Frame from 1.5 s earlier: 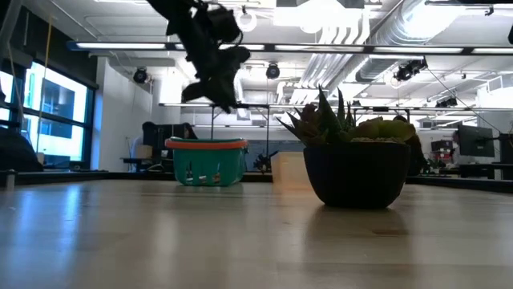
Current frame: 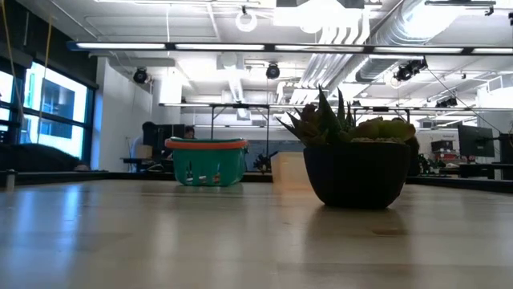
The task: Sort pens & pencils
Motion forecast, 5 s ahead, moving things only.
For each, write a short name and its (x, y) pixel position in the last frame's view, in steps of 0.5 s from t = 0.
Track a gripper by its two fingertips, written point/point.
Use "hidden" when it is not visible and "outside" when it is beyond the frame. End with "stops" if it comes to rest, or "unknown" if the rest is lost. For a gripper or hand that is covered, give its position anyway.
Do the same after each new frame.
robot's left gripper: outside outside outside outside outside outside outside outside outside (147, 20)/(141, 10) (148, 23)/(142, 13)
robot's right gripper: outside outside outside outside outside outside outside outside (360, 7)/(355, 17) (373, 34)/(368, 42) (371, 38)/(366, 46)

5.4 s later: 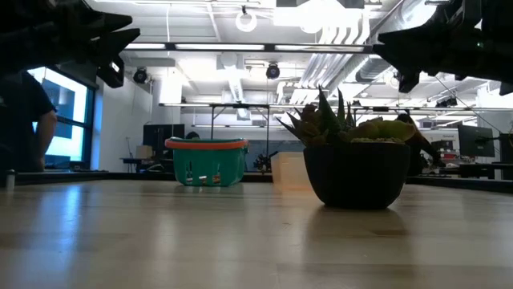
robot's left gripper: (140, 30)/(133, 20) (127, 26)/(119, 17) (127, 30)/(120, 21) (129, 32)/(123, 23) (132, 38)/(126, 29) (131, 43)/(125, 34) (124, 54)/(116, 47) (124, 53)/(117, 46) (127, 62)/(121, 56) (128, 72)/(122, 66) (128, 72)/(122, 66)
robot's right gripper: (376, 48)/(371, 55) (382, 44)/(377, 51) (392, 43)/(387, 49) (396, 45)/(393, 51) (397, 43)/(394, 49) (397, 59)/(393, 64) (400, 78)/(396, 83) stops

